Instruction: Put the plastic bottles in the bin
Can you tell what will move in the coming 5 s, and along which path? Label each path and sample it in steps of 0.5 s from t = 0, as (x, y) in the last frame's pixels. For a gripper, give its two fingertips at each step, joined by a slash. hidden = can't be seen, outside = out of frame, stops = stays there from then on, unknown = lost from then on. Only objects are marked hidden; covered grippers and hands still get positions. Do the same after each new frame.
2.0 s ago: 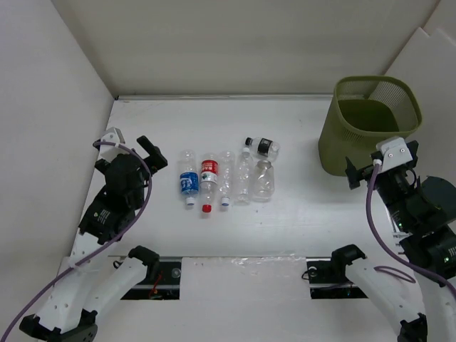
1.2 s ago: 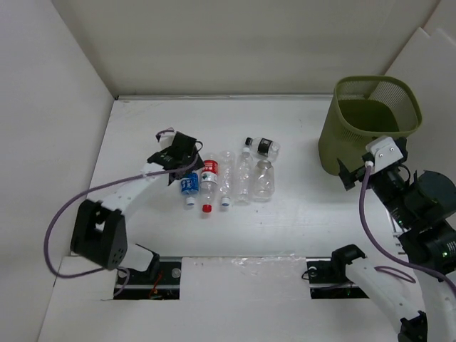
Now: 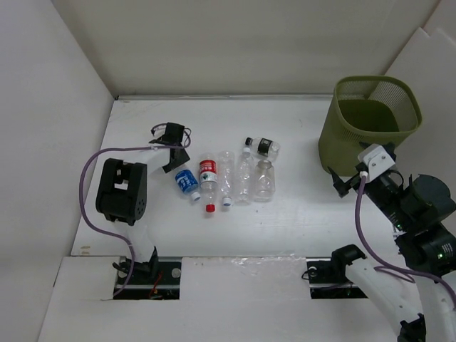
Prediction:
blue-label bottle: (184, 176) (178, 159) (181, 98) (210, 108) (219, 115) (254, 89) (369, 66) (364, 121) (355, 137) stops
red-label bottle with red cap: (208, 182) (208, 182) (208, 182) (208, 182) (208, 182) (208, 182) (208, 182) (208, 182) (208, 182) (206, 181) (201, 168)
robot's left gripper: (172, 168)/(182, 162) (164, 148)/(173, 142) (171, 67)/(182, 65) (217, 80)/(225, 89) (228, 88)/(233, 101) (224, 78)/(239, 98) (192, 95)/(217, 88) (189, 135)/(213, 126) (190, 161)/(214, 153) (196, 174)/(214, 168) (188, 171)/(195, 168)
robot's right gripper: (327, 165)/(357, 142) (311, 158)/(336, 131) (270, 137)/(283, 105) (237, 139)/(245, 107) (206, 145)/(211, 115) (222, 119)/(227, 104) (348, 80)/(361, 74) (364, 91)/(391, 84) (337, 98)/(367, 80) (310, 114)/(336, 94) (296, 123)/(320, 100)

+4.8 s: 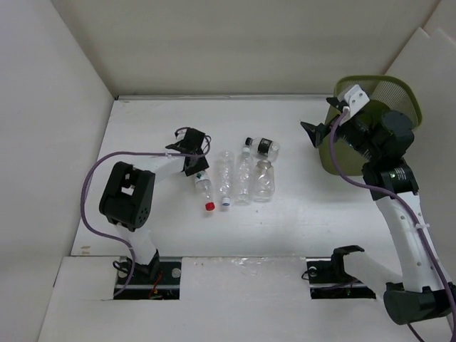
red-label bottle with red cap: (202, 180) (199, 140) (216, 117) (231, 111) (320, 80) (381, 70) (351, 114) (351, 132) stops
slim clear bottle with blue-white cap: (226, 178) (226, 178) (226, 178) (226, 178) (226, 178) (226, 178) (226, 178) (226, 178) (211, 159) (208, 116) (213, 118)
wide clear jar with silver lid: (264, 181) (264, 181) (264, 181) (264, 181) (264, 181) (264, 181) (264, 181) (270, 182) (273, 182) (261, 181) (261, 181)
robot's left gripper: (196, 171)/(203, 168) (182, 124)/(191, 120) (213, 88)/(222, 90) (234, 92)/(243, 98) (203, 86)/(233, 84) (215, 127)/(242, 123) (216, 155)/(240, 152) (215, 170)/(234, 168) (202, 146)/(212, 143) (207, 96)/(219, 97) (219, 104)/(229, 110)
robot's right gripper: (301, 121)/(326, 99) (270, 136)/(287, 109) (231, 142)/(241, 113) (207, 133)/(208, 121) (297, 74)/(308, 64) (369, 81)/(397, 71) (338, 86)/(369, 68) (321, 114)/(349, 94) (267, 149)/(281, 122) (231, 150)/(238, 121) (205, 152)/(211, 124)

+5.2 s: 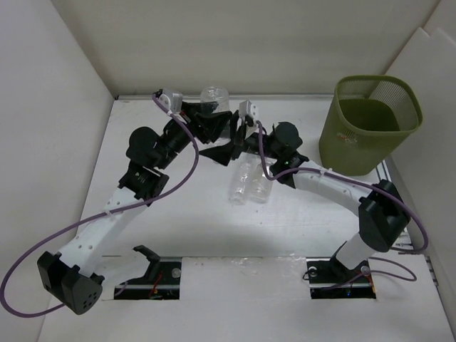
slim clear bottle with blue-white cap: (215, 119) (324, 64) (393, 73) hidden hidden (356, 126) (356, 126) (356, 126) (356, 126) (356, 126) hidden
clear bottle with white cap: (242, 177) (242, 177) (242, 177) (242, 175) (238, 174) (218, 157) (213, 111) (221, 112) (221, 114) (224, 116) (273, 89)
robot's left gripper: (220, 104)/(230, 111) (193, 97)/(221, 93) (215, 133)/(241, 131) (227, 162)/(251, 163) (230, 167)/(251, 169) (215, 160)/(225, 159) (210, 105)/(221, 104) (221, 104)/(231, 107) (220, 107)/(231, 110) (224, 111)/(234, 114) (204, 100)/(229, 99)
robot's right gripper: (200, 149)/(203, 131) (296, 87)/(308, 76) (369, 88)/(397, 79) (340, 106)/(369, 92) (327, 124)/(353, 108) (280, 149)/(296, 124) (236, 147)/(245, 123) (220, 134)/(232, 111) (215, 137)/(228, 117) (208, 140)/(215, 124) (237, 122)/(243, 112)

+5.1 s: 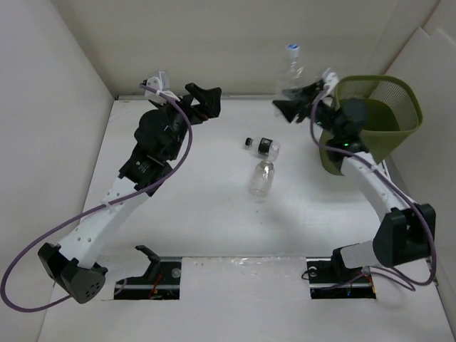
clear bottle with white cap: (289, 81) (413, 64) (363, 117) stops
wide clear jar with silver lid: (261, 181) (261, 181) (261, 181) (261, 181) (260, 178) (254, 167) (239, 118) (246, 122) (245, 120) (261, 111) (305, 116)
robot's left gripper: (193, 95)/(220, 89) (218, 128)/(244, 126) (234, 143)/(259, 145) (243, 165)/(267, 169) (252, 174)/(273, 178) (249, 170)/(266, 172) (226, 103)/(246, 101) (244, 108)/(262, 115) (242, 105)/(260, 114) (226, 102)/(252, 108) (221, 100)/(250, 96)
robot's right gripper: (273, 100)/(281, 91) (385, 83)/(404, 79) (368, 97)/(399, 89) (337, 126)/(366, 110) (333, 134)/(362, 118) (314, 157)/(335, 137) (273, 160)/(283, 134) (250, 140)/(258, 114) (234, 137)/(241, 120) (262, 110)/(273, 95) (363, 83)/(391, 77)

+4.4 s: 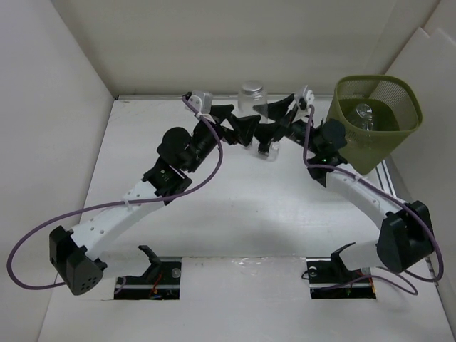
wide clear jar with silver lid: (253, 110) (297, 115) (341, 119) (371, 123) (371, 123) (371, 123) (371, 124) stops
small black-label bottle with black cap: (263, 147) (263, 147) (263, 147) (263, 147) (263, 148) (260, 148) (247, 138) (234, 128) (229, 123) (239, 114) (301, 81)
robot's left gripper: (233, 105)/(259, 114) (213, 98)/(243, 94) (237, 128)/(261, 119) (252, 147)/(266, 127) (256, 160)/(266, 139) (258, 150)/(260, 145) (231, 140)/(236, 134) (225, 116)/(234, 116) (228, 120)/(236, 123) (230, 114)/(242, 117) (197, 114)/(222, 105)
robot's right gripper: (244, 122)/(253, 106) (356, 82)/(378, 75) (371, 98)/(401, 95) (356, 109)/(388, 99) (345, 120)/(375, 105) (340, 122)/(369, 105) (291, 138)/(305, 112) (246, 138)/(254, 115) (220, 145)/(225, 127) (222, 139)/(227, 124) (286, 94)/(297, 82)

